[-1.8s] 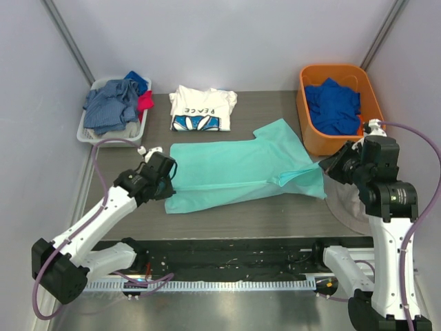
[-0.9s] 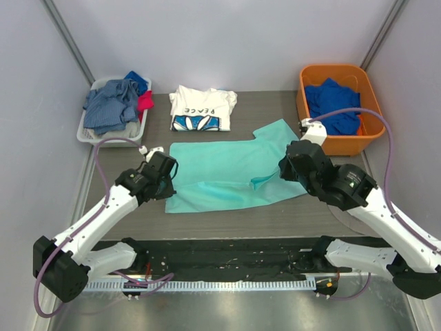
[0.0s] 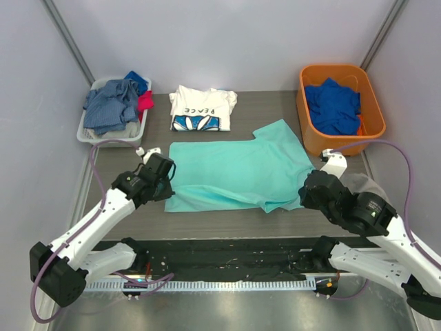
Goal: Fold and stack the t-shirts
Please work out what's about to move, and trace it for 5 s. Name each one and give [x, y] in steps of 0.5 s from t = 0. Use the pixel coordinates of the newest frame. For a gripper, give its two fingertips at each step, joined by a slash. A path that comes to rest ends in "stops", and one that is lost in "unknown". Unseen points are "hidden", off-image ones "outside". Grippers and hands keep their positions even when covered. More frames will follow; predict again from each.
teal t-shirt: [243, 172] [243, 173] [243, 174] [242, 174] [241, 174] [241, 174] [241, 175] [240, 177] [240, 176] [241, 170] [241, 153]
robot's left gripper: [168, 193]/[168, 193] [168, 194]/[168, 193] [167, 195]/[168, 195] [172, 200]/[172, 200] [177, 205]/[177, 204] [169, 210]/[169, 210] [170, 217]/[171, 217] [172, 217]/[172, 217] [170, 213]/[171, 213] [171, 197]/[171, 197] [162, 143]/[163, 142]
robot's right gripper: [301, 191]/[301, 191] [293, 194]/[293, 194] [276, 206]/[276, 206] [292, 196]/[292, 196] [302, 178]/[302, 178] [304, 184]/[304, 184] [309, 195]/[309, 195] [315, 196]/[315, 196] [314, 196]/[314, 196] [305, 173]/[305, 173] [304, 112]/[304, 112]

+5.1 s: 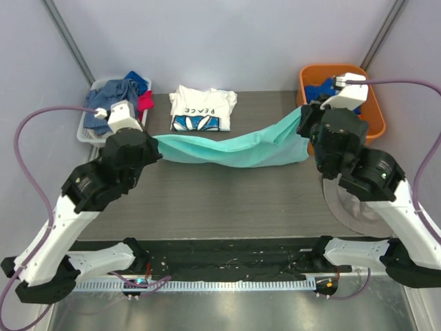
teal t-shirt: [241, 147] [232, 176] [236, 203] [232, 198] [230, 156] [229, 126] [223, 150] [221, 160] stops
robot's left gripper: [156, 140]/[156, 140] [131, 174]/[131, 174] [123, 183]/[123, 183] [143, 165]/[143, 165] [158, 104]/[159, 104] [153, 141]/[153, 141] [155, 177]/[155, 177] [156, 202]/[156, 202] [148, 204]/[148, 204] [146, 208]/[146, 208] [145, 190]/[146, 190]
robot's right gripper: [306, 106]/[306, 106] [343, 132]/[343, 132] [359, 145]/[359, 145] [313, 126]/[313, 126] [301, 73]/[301, 73] [310, 112]/[310, 112] [286, 181]/[286, 181] [287, 183]/[287, 183] [285, 194]/[285, 194] [282, 194]/[282, 194] [282, 180]/[282, 180]

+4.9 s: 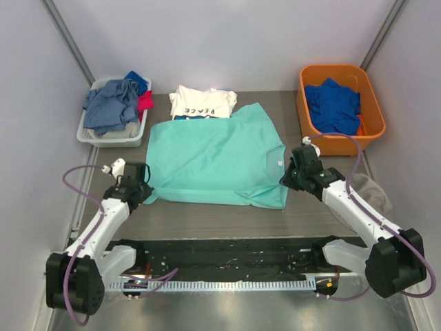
robot's left gripper: [145, 193]/[146, 192] [147, 184]/[147, 184] [148, 180]/[149, 180] [149, 179]/[149, 179] [148, 179]/[149, 179] [149, 177]/[149, 177] [134, 165]/[153, 153] [127, 182]/[147, 167] [131, 195]/[150, 179] stops
robot's right gripper: [283, 182]/[283, 182] [283, 177]/[283, 177] [285, 174]/[285, 174] [285, 170]/[285, 170] [282, 165]/[282, 165] [282, 161]/[282, 161] [282, 150]/[294, 156] [286, 154]/[299, 161] [285, 182]/[293, 186] [282, 185]/[290, 189] [281, 188]/[287, 191]

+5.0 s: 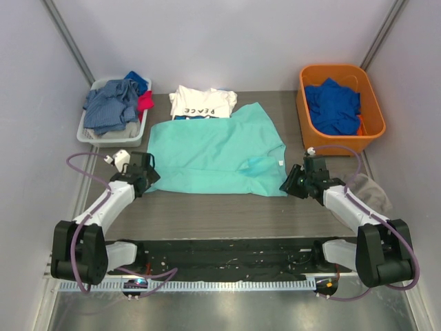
teal t-shirt: [218, 154] [218, 154] [219, 154] [219, 156] [220, 158] [222, 165] [224, 171] [226, 174] [225, 181] stops
robot's left gripper: [132, 194]/[151, 179] [133, 195]/[149, 182] [138, 194]/[149, 186] [145, 187]/[145, 187] [144, 190]/[144, 190] [143, 199]/[143, 199] [144, 201]/[144, 201] [145, 203]/[145, 202] [144, 207]/[144, 207] [129, 207]/[144, 190] [126, 200]/[143, 184]
robot's right gripper: [281, 188]/[287, 191] [283, 192]/[283, 192] [284, 192]/[284, 192] [284, 192]/[284, 192] [291, 192]/[291, 192] [293, 199]/[293, 199] [296, 209]/[296, 209] [298, 213]/[298, 213] [296, 212]/[303, 217] [291, 181]/[303, 188] [270, 133]/[282, 138]

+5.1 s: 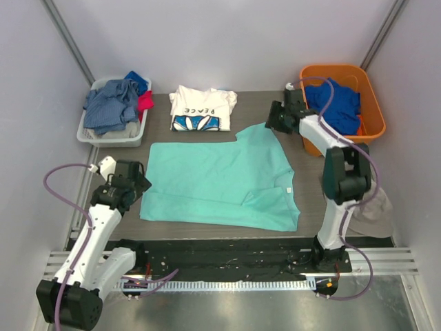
robot's left gripper: [126, 200]/[143, 185] [127, 200]/[144, 185] [127, 198]/[145, 184] [131, 189]/[149, 176] [146, 159]/[162, 148] [150, 149]/[165, 139] [148, 146]/[163, 137] [147, 141]/[159, 134] [150, 144]/[161, 137] [157, 139]/[157, 138] [154, 145]/[154, 145]
robot's right gripper: [266, 127]/[278, 130] [258, 122]/[268, 122] [259, 125]/[267, 124] [262, 125]/[262, 125] [263, 125]/[263, 125] [267, 125]/[267, 125] [267, 125]/[267, 125] [269, 124]/[269, 124] [270, 124]/[270, 124] stops

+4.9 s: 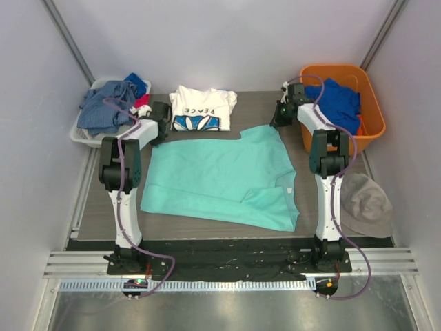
teal t-shirt: [225, 179] [225, 179] [222, 187] [222, 192] stops
robot's left gripper: [155, 144]/[155, 143] [148, 148]/[148, 148] [146, 158]/[146, 158] [143, 163]/[143, 163] [142, 169]/[142, 169] [143, 174]/[144, 174] [138, 184]/[146, 178] [127, 183]/[137, 174] [122, 188]/[134, 175] [122, 191]/[135, 177] [122, 193]/[135, 179]
robot's right gripper: [272, 125]/[272, 125] [282, 120]/[282, 120] [287, 153]/[287, 153] [289, 175]/[289, 175] [289, 181]/[289, 181] [289, 182]/[289, 182] [289, 183]/[289, 183] [287, 179]/[296, 183] [264, 167]/[273, 170] [212, 163]/[221, 162] [194, 179]/[203, 176]

